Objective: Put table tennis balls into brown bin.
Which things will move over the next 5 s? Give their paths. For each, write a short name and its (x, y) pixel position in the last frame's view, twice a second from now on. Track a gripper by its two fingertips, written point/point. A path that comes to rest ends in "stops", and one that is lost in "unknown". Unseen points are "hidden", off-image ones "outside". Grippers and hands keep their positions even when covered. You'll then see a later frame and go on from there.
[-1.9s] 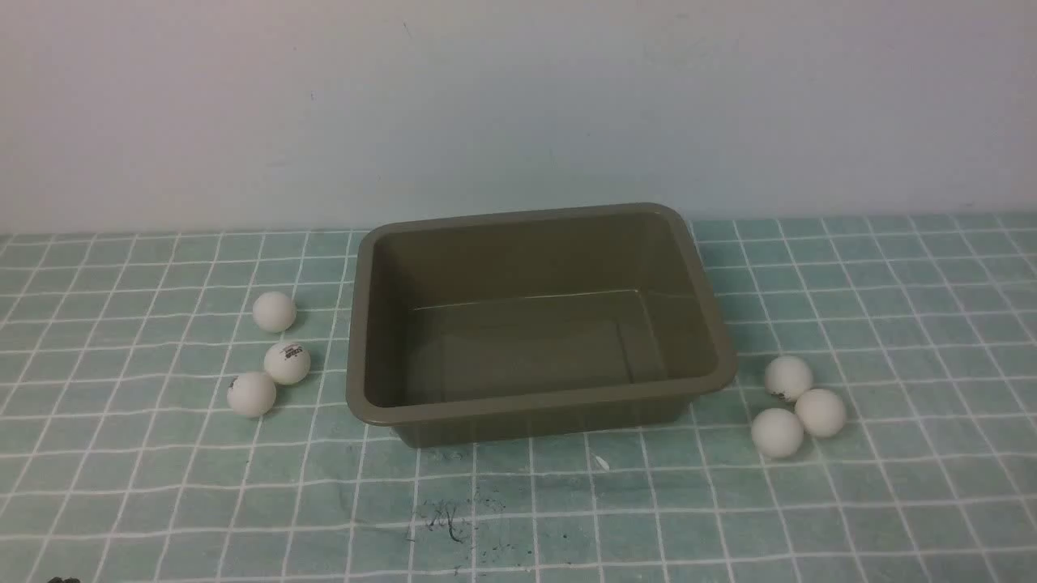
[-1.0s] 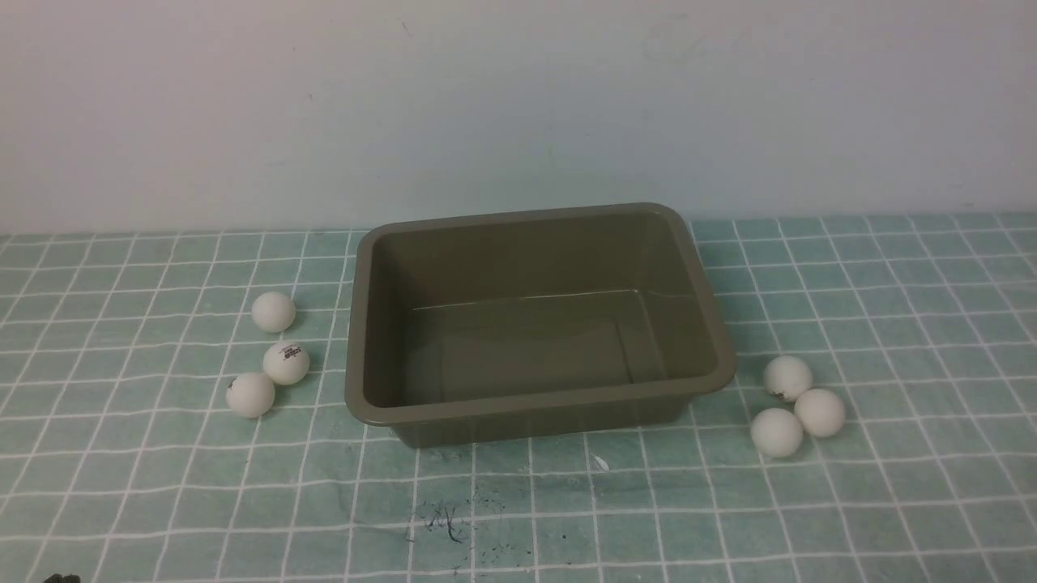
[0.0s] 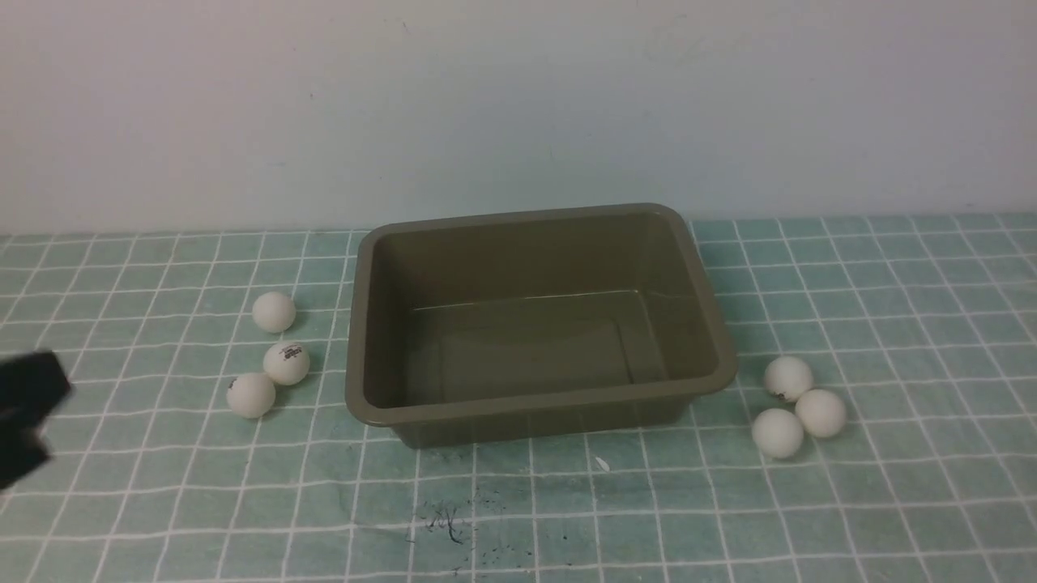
white table tennis ball: (251, 394) (251, 394) (251, 394) (247, 395) (261, 345) (364, 354) (437, 398) (471, 408) (505, 403) (522, 398) (523, 397)
white table tennis ball: (820, 413) (820, 413) (820, 413) (820, 413) (820, 413) (820, 413) (822, 414) (831, 355) (673, 347) (565, 336) (499, 307)
white table tennis ball: (287, 363) (287, 363) (287, 363) (287, 363) (287, 363) (287, 363) (287, 363) (287, 363) (287, 363) (314, 355) (432, 315)
robot's left gripper: (34, 367)/(34, 367) (226, 419)/(226, 419) (227, 357)/(246, 359) (226, 383)/(283, 395) (200, 378)/(244, 385) (388, 335)/(427, 342) (334, 265)/(375, 266) (215, 324)/(220, 324) (265, 350)/(314, 352) (269, 338)/(301, 339) (423, 316)/(459, 329)
robot's right gripper: outside (1029, 474)/(1029, 474) (982, 379)/(982, 379) (980, 374)/(980, 374) (969, 390)/(973, 390) (858, 373)/(913, 369) (804, 410)/(865, 412) (817, 383)/(857, 388) (635, 263)/(678, 259) (838, 282)/(878, 284) (763, 364)/(819, 368)

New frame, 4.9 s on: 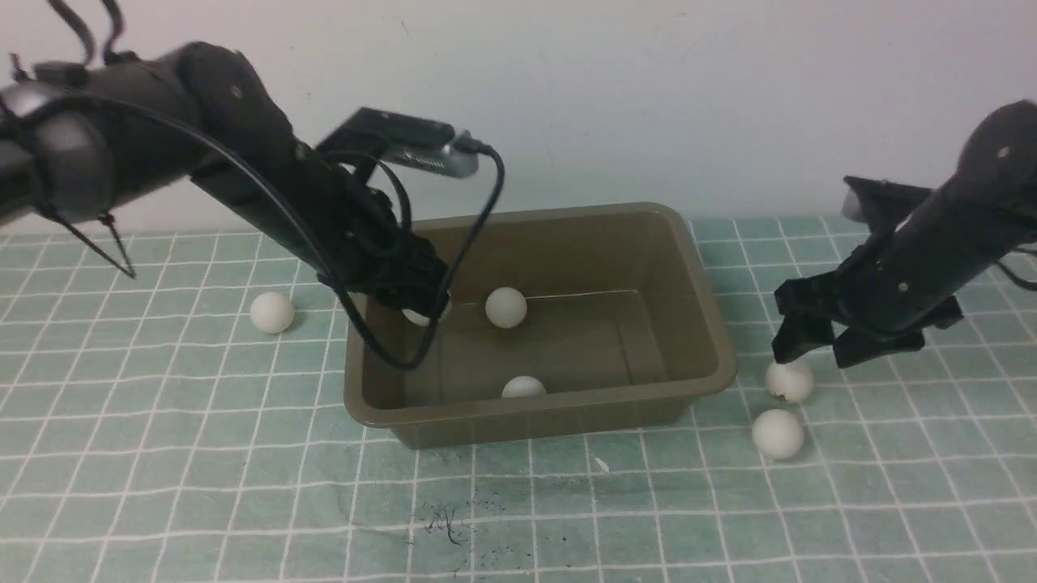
white table tennis ball: (523, 397) (523, 397) (523, 397) (519, 398) (513, 400) (504, 401) (490, 398) (495, 400) (502, 400) (507, 396) (535, 400)
white table tennis ball: (506, 308) (471, 305) (468, 305) (494, 307) (506, 306) (500, 305) (494, 303) (516, 299) (527, 299) (531, 302) (547, 303)
white table tennis ball: (423, 304) (467, 356) (493, 372) (500, 366) (504, 364) (516, 365) (558, 371) (593, 384) (608, 391) (613, 396) (621, 395)
white table tennis ball: (789, 379) (786, 281) (680, 311) (586, 341) (562, 324) (551, 316) (556, 317) (564, 318) (564, 322) (568, 325) (586, 322)
white table tennis ball: (274, 313) (274, 313) (274, 313) hidden hidden (473, 351) (515, 359) (541, 369) (533, 365) (523, 353) (545, 341)
white table tennis ball: (778, 434) (778, 434) (778, 434) (778, 434) (773, 433) (778, 430) (759, 306) (659, 292) (608, 320) (602, 306) (615, 301)
white table tennis ball: hidden hidden hidden hidden hidden hidden (368, 330) (368, 330) (345, 327) (402, 247) (460, 348)
brown plastic bin: (540, 324) (540, 324) (540, 324) (540, 324) (537, 323) (533, 322) (558, 321) (578, 321) (584, 321) stops
robot's left gripper: (408, 294)/(439, 304) (274, 225)/(288, 225) (218, 275)/(255, 273) (266, 320)/(298, 318) (383, 229)/(414, 234) (393, 268)/(448, 282) (326, 288)/(326, 288) (347, 287)/(349, 287) (360, 327)/(391, 332) (347, 216)/(381, 223) (494, 248)/(545, 260)
robot's right gripper: (783, 353)/(834, 358) (769, 347)/(808, 348) (627, 270)/(666, 265) (780, 282)/(814, 270) (772, 420)/(803, 413) (740, 441)/(788, 435) (750, 242)/(792, 240) (682, 275)/(740, 273) (763, 92)/(826, 83) (860, 56)/(926, 41) outside

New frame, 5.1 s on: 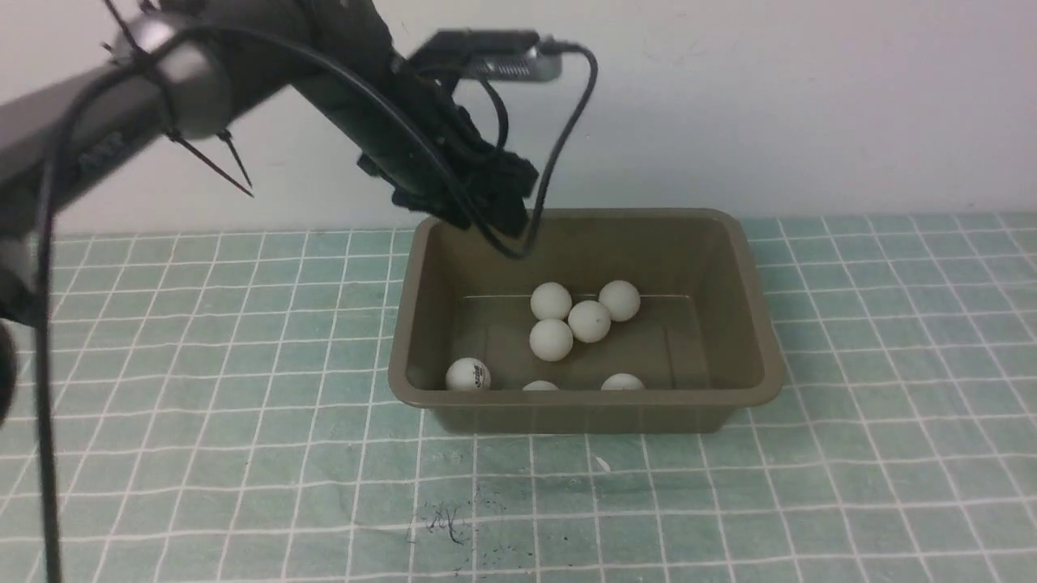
white table tennis ball: (541, 402) (557, 398) (543, 395) (518, 396) stops
white table tennis ball: (590, 321) (611, 319) stops
white table tennis ball: (551, 338) (575, 338) stops
white table tennis ball: (619, 300) (646, 295) stops
white table tennis ball: (468, 379) (462, 402) stops
robot's left gripper: (482, 220)/(525, 228) (323, 129)/(323, 129) (129, 354)/(129, 354) (103, 404)/(103, 404) (10, 496)/(10, 496) outside stops

